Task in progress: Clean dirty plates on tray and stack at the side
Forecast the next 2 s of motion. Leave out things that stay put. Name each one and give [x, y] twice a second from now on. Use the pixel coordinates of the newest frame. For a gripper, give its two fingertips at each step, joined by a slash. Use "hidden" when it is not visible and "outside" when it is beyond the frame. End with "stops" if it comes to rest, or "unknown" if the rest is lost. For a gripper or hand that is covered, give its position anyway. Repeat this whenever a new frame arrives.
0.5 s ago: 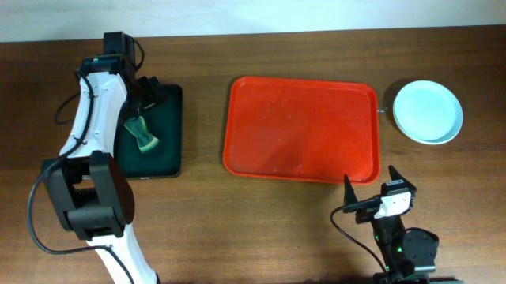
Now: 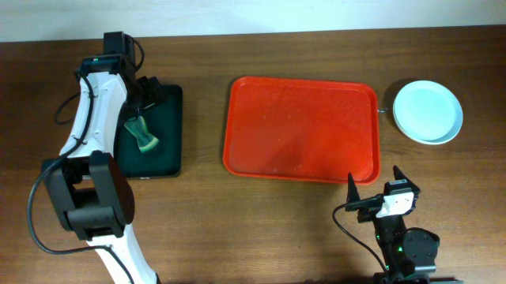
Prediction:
robot's left gripper: [126, 119]/[159, 101] [113, 122]/[150, 103] [127, 178]/[169, 173] [134, 179]/[175, 180] [125, 181]/[168, 178]

